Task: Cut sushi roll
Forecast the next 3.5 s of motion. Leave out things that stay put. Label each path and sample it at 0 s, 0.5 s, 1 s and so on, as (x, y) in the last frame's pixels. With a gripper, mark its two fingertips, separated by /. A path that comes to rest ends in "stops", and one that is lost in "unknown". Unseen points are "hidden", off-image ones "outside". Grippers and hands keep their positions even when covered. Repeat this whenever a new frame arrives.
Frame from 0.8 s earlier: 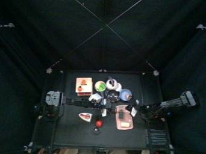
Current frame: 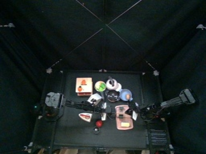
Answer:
right gripper: (128, 102)/(125, 113) (128, 102)/(125, 113) (128, 102)/(125, 113) (128, 102)/(125, 113) (127, 103)/(125, 113) (127, 105)/(124, 113) (126, 107)/(124, 114) (125, 107)/(125, 114)

